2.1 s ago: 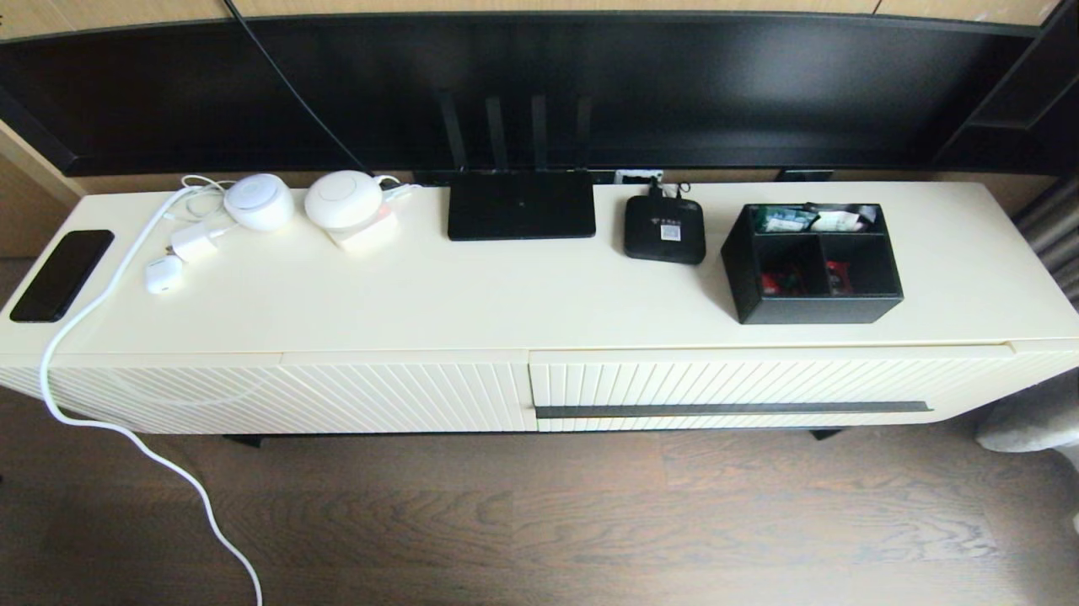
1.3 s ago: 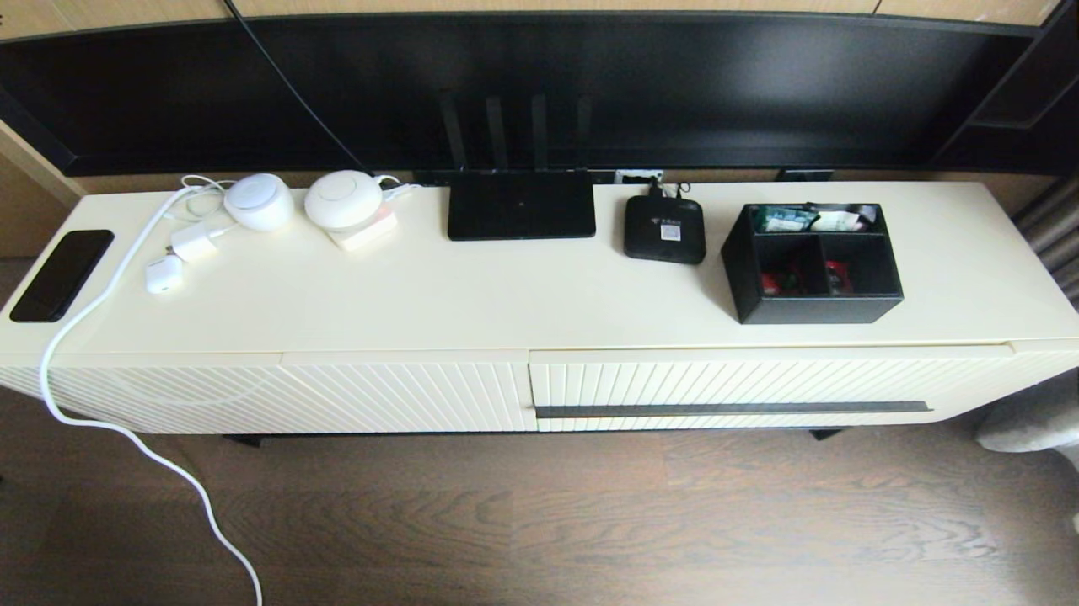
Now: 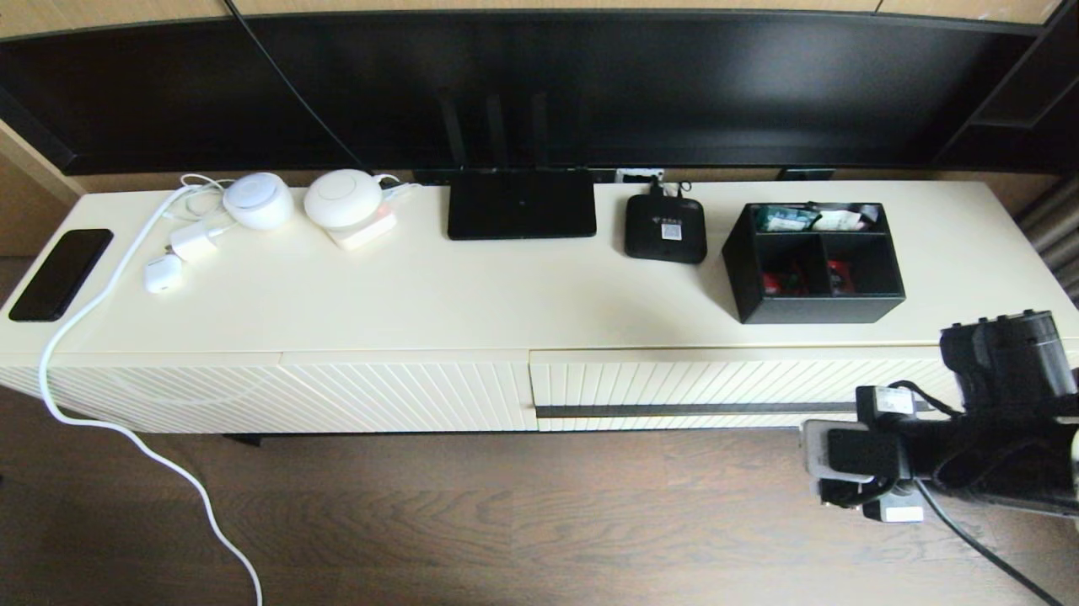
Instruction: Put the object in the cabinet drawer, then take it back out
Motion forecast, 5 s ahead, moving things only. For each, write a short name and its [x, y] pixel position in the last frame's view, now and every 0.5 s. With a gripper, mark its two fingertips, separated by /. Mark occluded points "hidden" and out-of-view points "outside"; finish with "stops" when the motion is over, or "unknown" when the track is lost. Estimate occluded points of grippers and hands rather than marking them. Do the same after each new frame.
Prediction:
cream drawer with black handle: [755, 377] [755, 377] [755, 377] [755, 377] [755, 377] [755, 377] [756, 380] [759, 389] [763, 399] stops
robot's right gripper: [806, 442]/[806, 440] [779, 456]/[779, 454] [781, 485]/[775, 449] [767, 486]/[759, 424] [755, 480]/[749, 412] [746, 473]/[741, 405] [748, 488]/[741, 418] [763, 523]/[752, 447] [784, 554]/[771, 470] [816, 556]/[804, 463] [882, 551]/[877, 525]

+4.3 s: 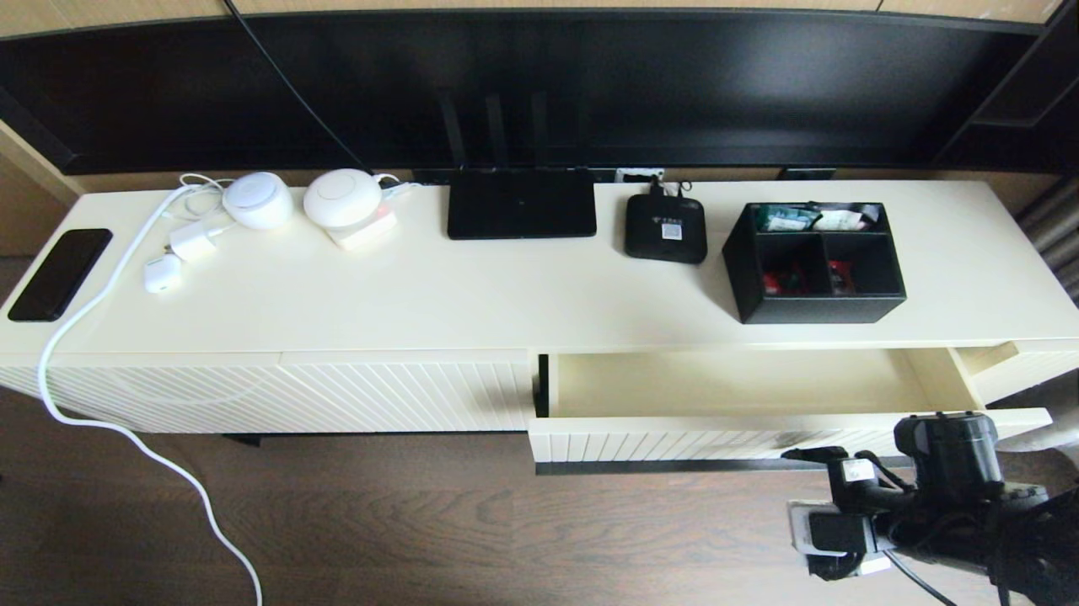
cream drawer with black handle: [764, 402] [764, 402] [764, 402] [764, 402] [764, 402] [764, 403] [766, 408] [768, 412] [771, 422] [775, 439] [780, 459]
robot's right gripper: [800, 554]/[788, 466] [847, 557]/[835, 493] [902, 515]/[902, 513] [870, 415]/[871, 414] [809, 386]/[811, 386] [788, 379]/[789, 379] [785, 380]/[786, 380] [798, 415]/[800, 415] [805, 454]/[807, 453] [826, 506]/[827, 506] [846, 549]/[848, 549]

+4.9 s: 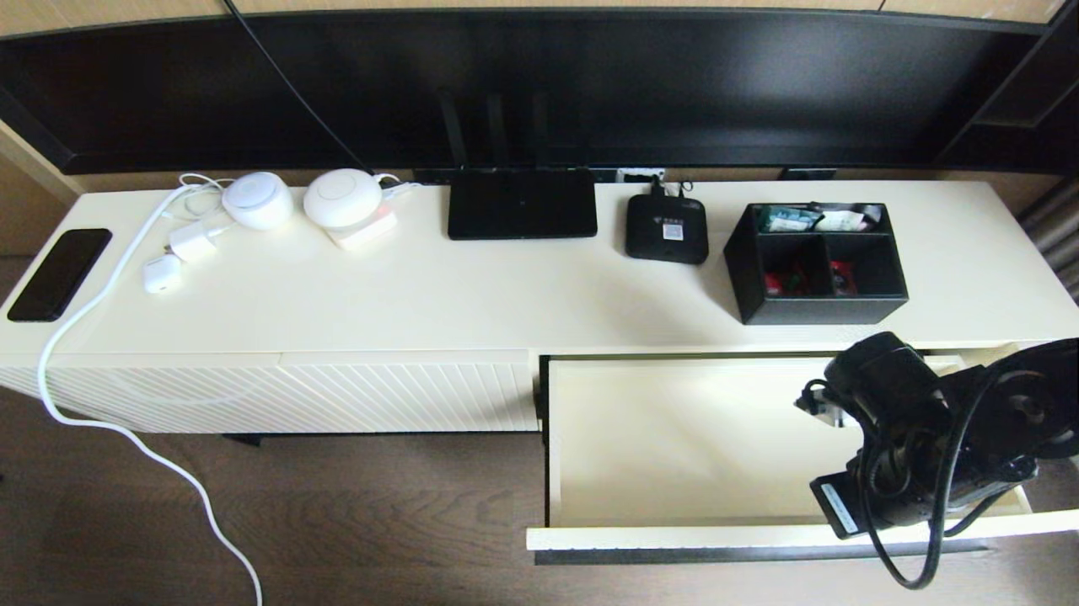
robot's right gripper: [842, 540]/[844, 540] [855, 563]/[857, 562] [841, 490]/[842, 490] [868, 380]/[870, 379] [886, 292]/[888, 292] [837, 277]/[886, 273] [797, 272]/[871, 277] [795, 263]/[875, 272] [779, 263]/[858, 270] [771, 281]/[847, 280] [782, 288]/[831, 287]

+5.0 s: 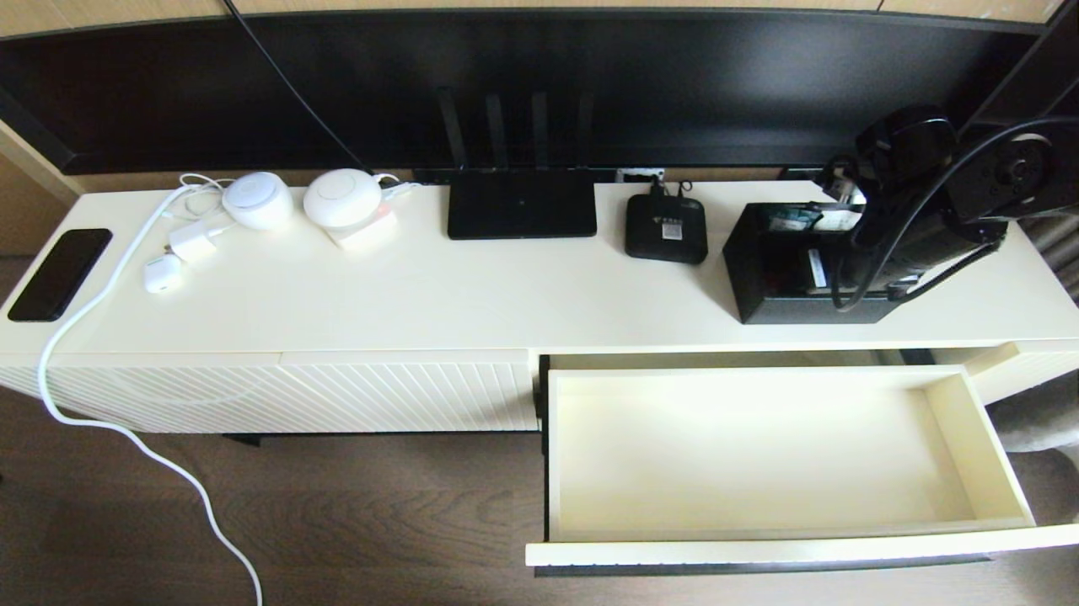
black organizer box: [813, 264] [813, 266] [822, 276] [853, 339] [875, 397] [859, 429] [828, 433] [808, 442] [792, 456] stops
robot's right gripper: [782, 288]/[831, 287] [799, 295]/[804, 295] [810, 291]/[815, 291] [848, 339]/[854, 339] [877, 445]/[883, 445] [855, 467]/[860, 467] [822, 462]/[827, 462] [804, 472]/[809, 472] [787, 478]/[792, 478] [784, 482]/[789, 482] [765, 476]/[811, 473]

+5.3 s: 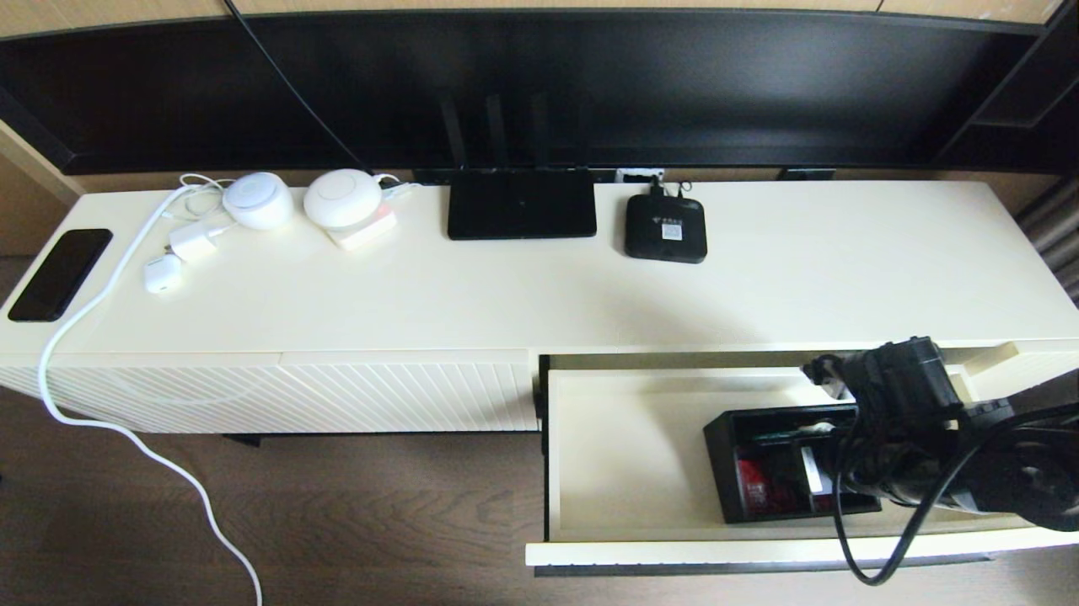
cream drawer with black handle: [782, 466] [782, 466] [782, 466] [782, 466] [782, 466] [782, 466] [780, 456] [773, 433] [767, 414] [761, 395] [756, 381]
black organizer box: [791, 463] [791, 463] [791, 463] [791, 463] [791, 463] [791, 463] [787, 451] [777, 420] [766, 388] [755, 356] [749, 337]
robot's right gripper: [769, 460]/[833, 454] [802, 470]/[884, 461] [863, 481]/[918, 473] [910, 588]/[912, 586] outside outside [824, 572]/[825, 570] [807, 517]/[808, 516] [790, 457]/[792, 456] [779, 413]/[780, 412] [768, 387]/[770, 386]

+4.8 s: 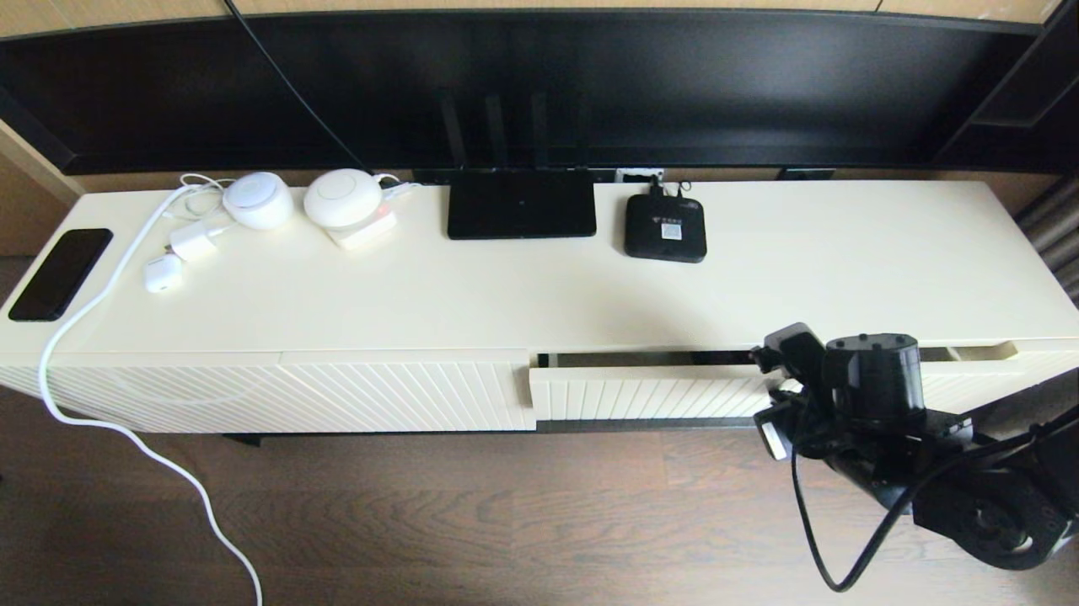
robot's right gripper: [771, 392]/[773, 391] [761, 377]/[762, 377] [765, 394]/[767, 393] [822, 481]/[823, 480] [882, 550]/[884, 548] [895, 559]/[896, 557] [879, 530]/[879, 527] [836, 536]/[836, 534] [825, 523]/[825, 521] [803, 538]/[796, 487] [791, 536]/[779, 462]

